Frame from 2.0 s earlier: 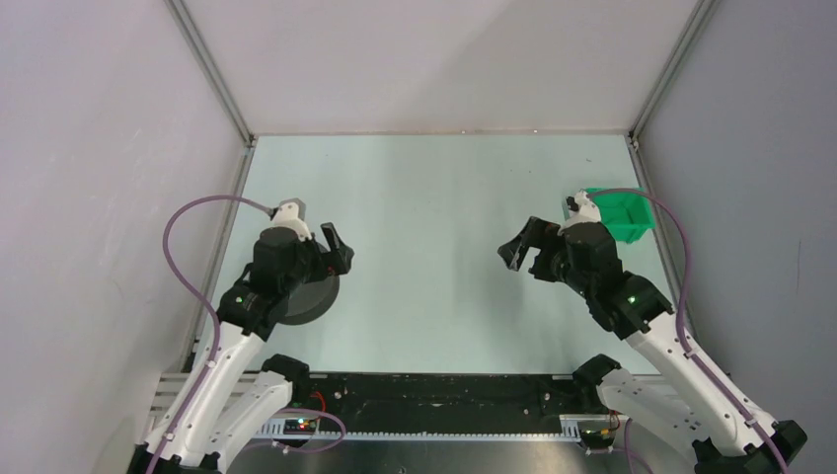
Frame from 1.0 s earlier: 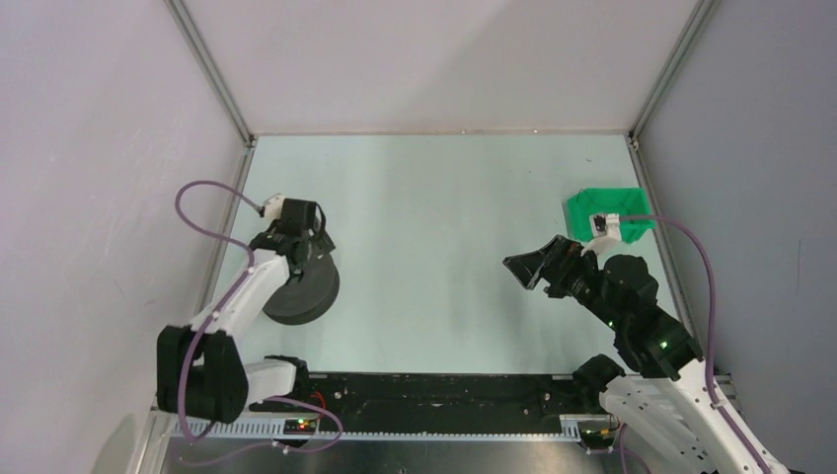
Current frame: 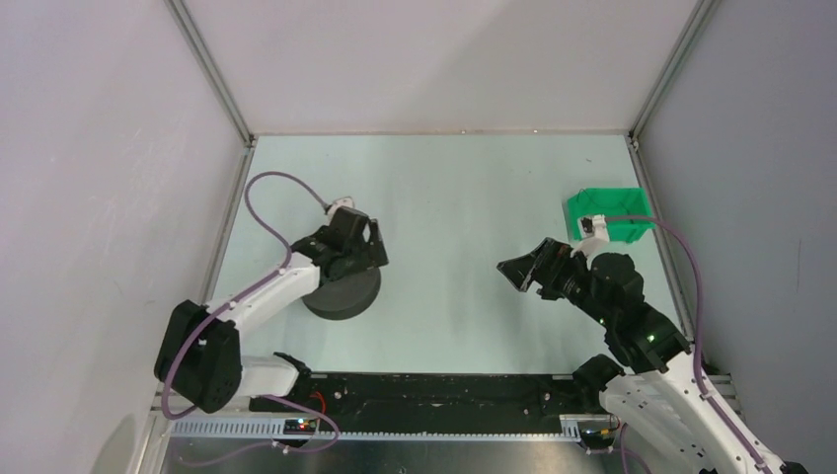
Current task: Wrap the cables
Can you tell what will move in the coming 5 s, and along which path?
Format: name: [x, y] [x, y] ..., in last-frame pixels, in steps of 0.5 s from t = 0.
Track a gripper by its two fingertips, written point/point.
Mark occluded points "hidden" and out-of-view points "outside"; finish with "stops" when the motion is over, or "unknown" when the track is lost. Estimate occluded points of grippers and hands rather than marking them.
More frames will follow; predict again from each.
dark grey spool: [340, 278] [357, 276] [357, 276] [357, 276] [357, 276] [357, 276] [357, 276] [375, 267] [416, 252] [446, 270] [453, 266]
robot's left gripper: [348, 267]/[382, 258] [383, 241]/[418, 239] [290, 237]/[330, 231] [278, 251]/[320, 247] [280, 251]/[321, 248] [280, 251]/[322, 248] [281, 251]/[322, 248] [290, 251]/[331, 251] [341, 261]/[373, 271] [405, 261]/[432, 287] [431, 269]/[453, 294]
robot's right gripper: [500, 264]/[526, 269] [488, 272]/[506, 274] [439, 278]/[450, 277] [392, 263]/[401, 264] [382, 258]/[388, 260] [394, 252]/[402, 256] [384, 263]/[389, 266] [402, 255]/[402, 255] [436, 238]/[436, 238] [460, 259]/[460, 259] [473, 255]/[473, 255]

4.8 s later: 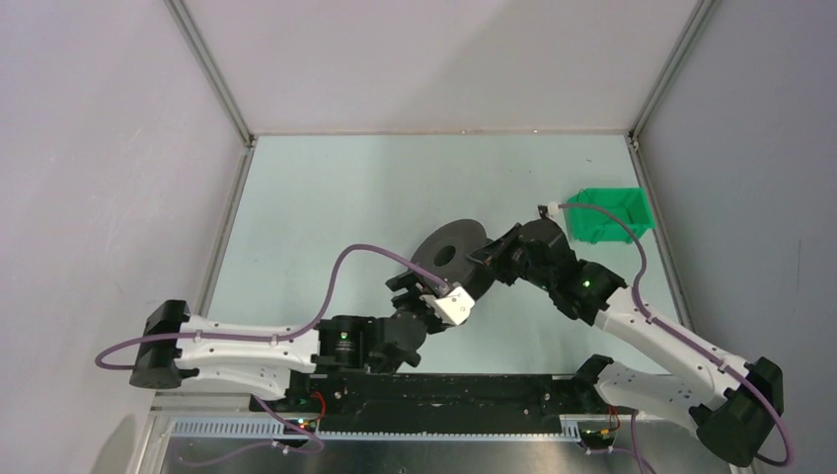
dark grey spool: [451, 266] [456, 266] [463, 271] [420, 247] [397, 246] [397, 260] [403, 266] stops
thin grey cable: hidden hidden hidden hidden hidden hidden hidden hidden hidden [540, 200] [506, 241]
robot's left gripper: [421, 264]/[445, 290] [436, 275]/[454, 296] [433, 280]/[433, 280] [399, 255]/[399, 255] [384, 234]/[384, 234] [379, 246]/[379, 246] [392, 255]/[394, 256] [389, 252]/[400, 258] [383, 247]/[403, 256] [376, 240]/[398, 250] [376, 234]/[397, 246]
robot's right gripper: [470, 255]/[470, 255] [476, 257]/[476, 257] [468, 252]/[472, 256] [496, 225]/[508, 228] [523, 206]/[542, 206] [569, 179]/[589, 175] [576, 183]/[591, 178] [587, 187]/[587, 187] [611, 126]/[611, 126] [581, 105]/[581, 105] [494, 203]/[494, 203]

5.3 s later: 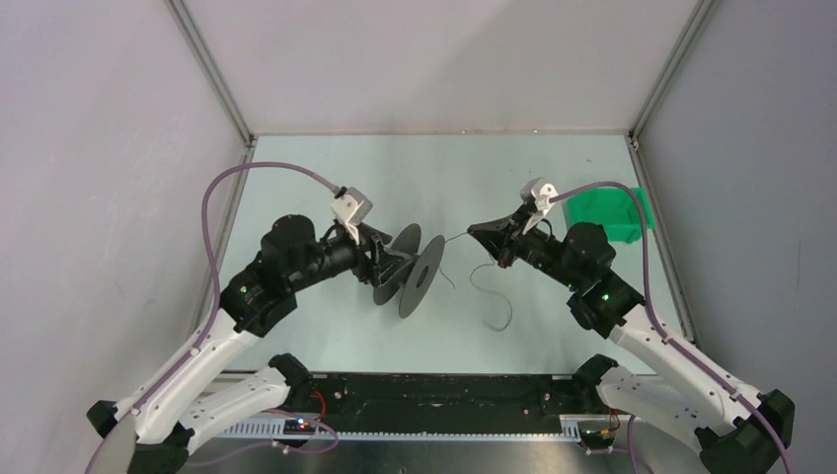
thin grey cable: [476, 276] [471, 282] [465, 288] [453, 294] [444, 289] [433, 280] [427, 279] stops
robot's left gripper: [393, 239]/[411, 256] [413, 251]/[426, 269] [426, 266]/[426, 266] [415, 260]/[415, 260] [406, 253]/[406, 253] [377, 247]/[379, 248] [369, 250]/[382, 254] [352, 250]/[376, 256] [368, 253]/[393, 259] [369, 259]/[391, 263] [378, 260]/[388, 263]
robot's right gripper: [469, 227]/[469, 227] [454, 237]/[454, 237] [459, 237]/[459, 237] [460, 251]/[474, 228] [438, 251]/[438, 251] [423, 247]/[423, 247] stops

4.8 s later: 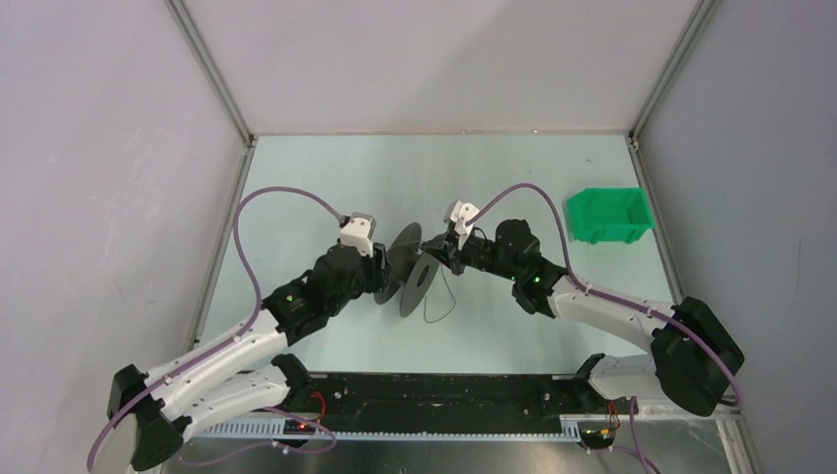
dark grey spool: [408, 270] [412, 267] [415, 265] [419, 263] [421, 260] [418, 255] [407, 251] [406, 248] [409, 247] [412, 243] [414, 239]
thin grey cable: [424, 278] [422, 274] [422, 271] [424, 270] [433, 271] [450, 271] [450, 270] [467, 257] [482, 241] [480, 242] [475, 246]
robot's left gripper: [373, 260]/[390, 264] [383, 263]/[388, 265] [383, 265]/[389, 267] [370, 263]/[392, 268] [368, 250]/[395, 258] [380, 250]/[404, 259] [349, 213]/[373, 214] [366, 234]/[378, 234] [375, 245]/[388, 245] [384, 250]/[400, 251] [380, 205]/[403, 212]
robot's right gripper: [421, 245]/[421, 245] [422, 244]/[422, 244] [426, 241]/[426, 241] [429, 242]/[429, 242] [436, 248]/[436, 248] [447, 242]/[447, 242] [454, 237]/[454, 237] [468, 227]/[468, 227] [498, 210]/[498, 210] [484, 213]/[484, 213] [473, 218]/[473, 218]

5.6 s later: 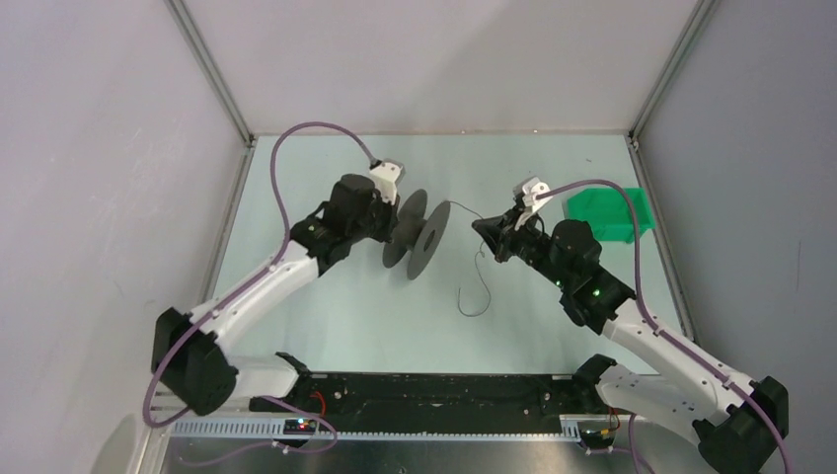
dark grey spool: [417, 234] [418, 262] [417, 268] [417, 268] [417, 268] [417, 268] [417, 268] [416, 268] [413, 265] [397, 262] [376, 257]
thin grey cable: [469, 251] [450, 269] [446, 274] [443, 274] [442, 274] [441, 275] [441, 275] [440, 275] [439, 276] [429, 279] [417, 282]
robot's left gripper: [399, 221]/[399, 221] [401, 244]/[402, 245] [398, 248]/[406, 251] [395, 246]/[408, 250] [398, 241]/[413, 246] [399, 241]/[414, 246] [401, 244]/[410, 247] [404, 245]/[406, 245] [402, 244]/[402, 244] [368, 240]/[368, 240] [356, 238]/[356, 238]
robot's right gripper: [474, 222]/[474, 222] [444, 240]/[444, 240] [446, 247]/[446, 247] [443, 253]/[443, 253] [442, 257]/[442, 257] [441, 259]/[441, 259] [441, 258]/[441, 258] [440, 262]/[440, 262] [435, 263]/[438, 262] [452, 264]/[472, 251] [457, 284]/[474, 280]

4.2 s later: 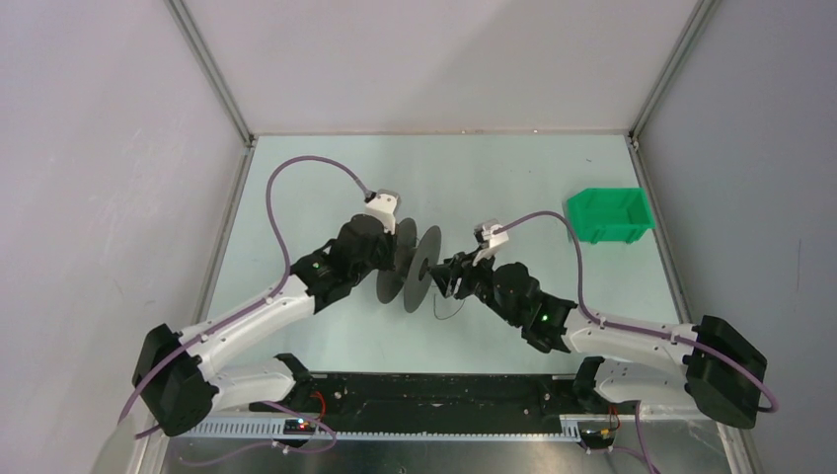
dark grey spool: [409, 264] [388, 260] [374, 257] [372, 257] [373, 260] [382, 278] [390, 297] [395, 290] [397, 249] [395, 218] [378, 220]
thin grey cable: [437, 276] [424, 280] [415, 283] [411, 282] [408, 279] [440, 265] [471, 251] [482, 252] [466, 279] [444, 301] [413, 302]
robot's left gripper: [395, 244]/[395, 244] [357, 235]/[357, 235] [354, 238]/[354, 238] [353, 238]/[353, 238] [352, 239]/[352, 239] [361, 246]/[361, 246] [377, 272]/[377, 272] [378, 268]/[378, 268] [370, 221]/[370, 221] [364, 204]/[364, 204] [349, 209]/[349, 209]
robot's right gripper: [429, 267]/[444, 260] [458, 264]/[475, 255] [447, 300]/[464, 297] [426, 297]/[441, 298] [426, 294]/[426, 294] [467, 260]/[467, 260] [546, 219]/[546, 219] [545, 239]/[545, 239] [513, 272]/[513, 272] [476, 308]/[476, 308] [440, 308]/[440, 308]

